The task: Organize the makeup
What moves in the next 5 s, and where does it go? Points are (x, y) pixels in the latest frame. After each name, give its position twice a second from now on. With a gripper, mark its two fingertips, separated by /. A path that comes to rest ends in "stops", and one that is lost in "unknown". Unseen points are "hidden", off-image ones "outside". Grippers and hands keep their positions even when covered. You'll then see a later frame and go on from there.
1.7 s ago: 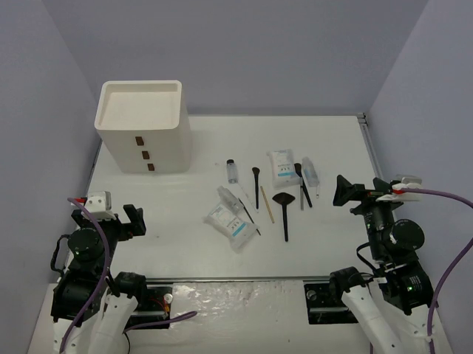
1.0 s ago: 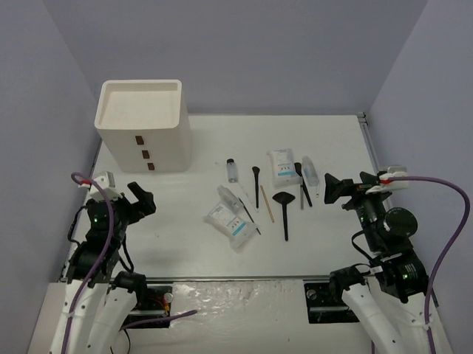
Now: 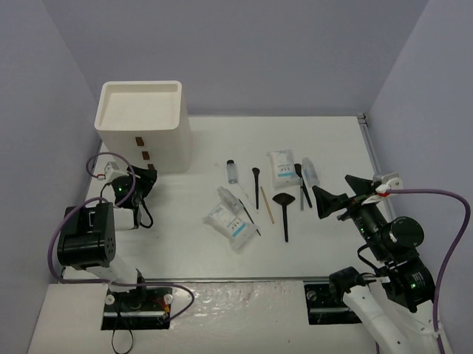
white bottom drawer: (153, 158) (153, 158) (153, 158) (153, 158) (153, 158) (153, 158) (153, 158) (152, 161) (149, 171) (146, 179) (146, 181)
robot's left gripper: (147, 179)/(153, 170) (149, 176)/(155, 169) (149, 170)/(154, 164) (148, 171)/(154, 165) (149, 172)/(155, 167) (149, 171)/(155, 167) (151, 168)/(152, 168) (148, 172)/(149, 171) (144, 183)/(145, 182) (141, 196)/(142, 195) (132, 205)/(144, 192)
robot's right gripper: (314, 185)/(345, 174) (314, 188)/(345, 176) (314, 189)/(345, 177) (313, 191)/(345, 178) (310, 194)/(340, 179) (309, 197)/(339, 180) (309, 197)/(339, 181) (309, 198)/(339, 181) (309, 199)/(338, 182) (305, 196)/(334, 181) (300, 194)/(328, 181)

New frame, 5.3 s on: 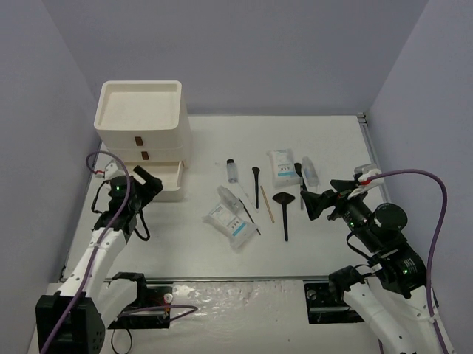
clear plastic bottle: (230, 199) (230, 199) (230, 199) (230, 199) (224, 190) (206, 174) (177, 176) (147, 178) (147, 178) hidden (147, 178)
robot's left gripper: (142, 195)/(159, 181) (204, 183)/(225, 177) (220, 196)/(236, 190) (220, 200)/(232, 196) (220, 193)/(230, 188) (187, 177)/(195, 169) (139, 179)/(143, 169) (136, 179)/(141, 164) (147, 173)/(163, 153) (202, 162)/(228, 155) (216, 166)/(239, 163)
robot's right gripper: (302, 191)/(330, 180) (304, 191)/(333, 182) (308, 191)/(337, 183) (310, 193)/(340, 184) (311, 193)/(341, 184) (311, 193)/(340, 184) (310, 194)/(340, 185) (309, 195)/(339, 185) (308, 194)/(338, 185) stops

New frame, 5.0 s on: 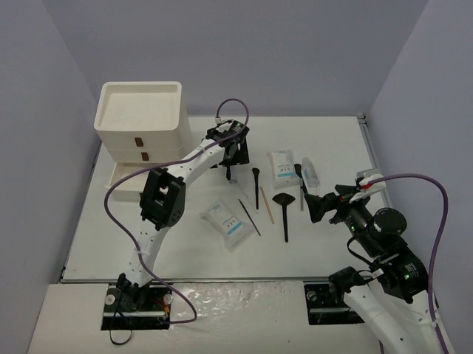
clear bottle with black cap: (232, 171) (232, 171) (220, 172) (157, 179) (151, 179) (151, 180) (152, 181) hidden hidden hidden hidden
clear bottle with blue label: (310, 172) (310, 172) (310, 172) (310, 172) (310, 172) (310, 172) (310, 172) (310, 172) (310, 172) (297, 157) (230, 162)
robot's left gripper: (216, 166)/(239, 163) (222, 172)/(234, 171) (216, 175)/(224, 174) (151, 179)/(157, 171) (135, 176)/(140, 165) (131, 173)/(145, 151) (137, 184)/(162, 173) (139, 198)/(167, 193) (139, 200)/(166, 195) (145, 198)/(171, 191) (183, 170)/(204, 166)
robot's right gripper: (306, 193)/(335, 184) (306, 194)/(335, 185) (308, 194)/(337, 185) (307, 194)/(336, 185) (304, 190)/(333, 185) (290, 178)/(319, 178) (304, 168)/(321, 169) (306, 170)/(320, 170) (305, 175)/(315, 175) (299, 166)/(308, 164) (233, 167)/(241, 163)

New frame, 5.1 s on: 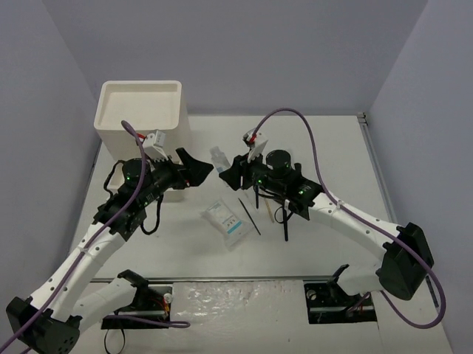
clear bottle with blue label: (221, 163) (206, 171) (204, 171) (201, 171) (167, 173) (150, 176) (149, 173) (149, 173) (149, 173) (150, 172) (152, 170)
robot's left gripper: (190, 167)/(212, 165) (190, 164)/(211, 161) (195, 168)/(206, 164) (197, 170)/(205, 167) (151, 168)/(157, 160) (139, 178)/(143, 168) (133, 177)/(142, 157) (126, 193)/(143, 182) (137, 200)/(147, 195) (143, 196)/(147, 195) (147, 188)/(149, 188)
robot's right gripper: (222, 173)/(230, 168) (203, 182)/(210, 176) (201, 180)/(209, 174) (199, 185)/(214, 174) (219, 183)/(242, 168) (234, 186)/(259, 172) (232, 189)/(256, 175) (225, 183)/(250, 169) stops

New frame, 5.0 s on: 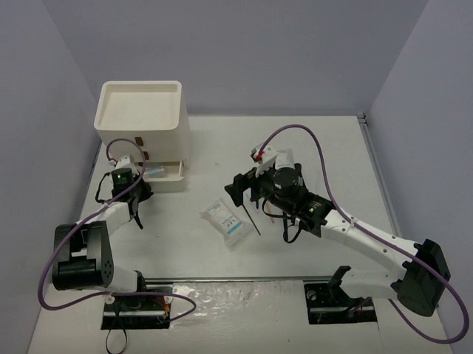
white bottom drawer: (149, 174) (150, 169) (151, 163) (152, 159) stops
white middle drawer: (149, 146) (149, 146) (149, 146) (149, 146) (149, 146) (149, 146) (149, 146) (149, 147) (148, 152) (145, 163) (143, 171)
robot's left gripper: (147, 189)/(148, 188) (149, 182)/(150, 181) (151, 174)/(152, 173) (152, 167)/(154, 166) (147, 162)/(155, 159) (140, 156)/(153, 154) (140, 157)/(153, 155) (144, 157)/(148, 157) (143, 167)/(145, 167) (139, 185)/(141, 184) (133, 195)/(147, 192)
robot's right gripper: (226, 186)/(249, 171) (227, 186)/(250, 171) (227, 187)/(250, 171) (228, 190)/(250, 173) (229, 190)/(251, 172) (232, 191)/(254, 172) (234, 192)/(256, 173) (234, 193)/(256, 174) (235, 193)/(257, 174) (238, 197)/(260, 178) (241, 197)/(264, 181)

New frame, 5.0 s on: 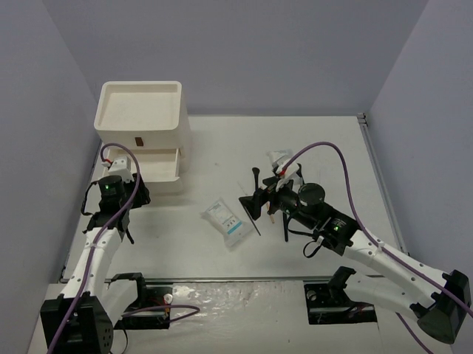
black fan brush: (285, 212) (285, 212) (272, 200) (255, 183) (237, 167) (180, 162) (148, 160) (146, 166) stops
robot's left gripper: (133, 193)/(146, 190) (122, 196)/(147, 189) (127, 200)/(154, 195) (127, 200)/(155, 197) (126, 201)/(154, 197) (114, 207)/(144, 200) stops
robot's right gripper: (241, 197)/(263, 180) (261, 194)/(283, 192) (276, 213)/(289, 214) (285, 215)/(288, 216) (243, 176)/(247, 174) (187, 165)/(189, 161) (155, 164)/(156, 160) (143, 165)/(145, 152) (160, 167)/(170, 146) (235, 160)/(254, 155) (259, 180)/(266, 180)

